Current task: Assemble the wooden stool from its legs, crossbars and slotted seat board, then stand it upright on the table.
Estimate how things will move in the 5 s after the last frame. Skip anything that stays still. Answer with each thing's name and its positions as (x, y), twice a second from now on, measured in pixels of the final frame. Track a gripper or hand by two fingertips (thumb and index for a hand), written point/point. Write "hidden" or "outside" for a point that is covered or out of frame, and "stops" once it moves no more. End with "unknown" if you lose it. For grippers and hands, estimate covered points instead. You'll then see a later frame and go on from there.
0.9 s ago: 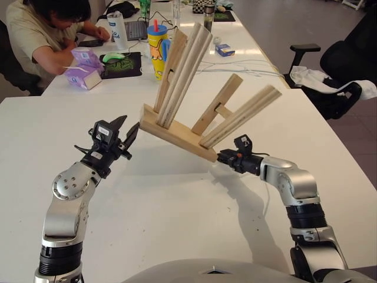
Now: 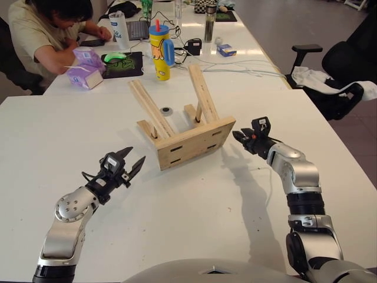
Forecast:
wooden stool: (180, 123) (180, 123) (174, 118) (149, 97) (126, 81) (120, 84) (120, 84) (89, 74) (91, 73) stops
left gripper: (133, 147)/(145, 156) (150, 146)/(163, 160) (153, 143)/(161, 149) (120, 101)/(126, 102) (89, 69)/(95, 69) (68, 75)/(79, 92) (155, 138)/(167, 143) (61, 103)/(70, 110) (79, 92)/(98, 94) (100, 87)/(122, 87) (123, 87)/(144, 87)
right gripper: (232, 131)/(242, 129) (234, 138)/(241, 136) (231, 139)/(239, 136) (238, 141)/(243, 139) (242, 144)/(245, 141) (239, 144)/(241, 141) (237, 144)/(240, 141) (217, 146)/(225, 142) (219, 125)/(229, 123) (218, 110)/(228, 108) (213, 97)/(224, 96)
human hand on the left: (74, 42)/(78, 45) (74, 42)/(78, 45) (73, 42)/(77, 45) (71, 42)/(75, 45) (70, 42)/(74, 45) (74, 41)/(77, 44) (75, 41)/(79, 44) (61, 40)/(66, 41) outside outside outside
human hand on the right: (102, 36)/(108, 40) (102, 36)/(108, 40) (101, 36)/(107, 40) (99, 36)/(105, 40) (98, 36)/(104, 40) (101, 35)/(108, 40) (104, 35)/(110, 39) (91, 37)/(97, 40) (97, 35)/(104, 39) (101, 35)/(107, 38) (101, 34)/(108, 37)

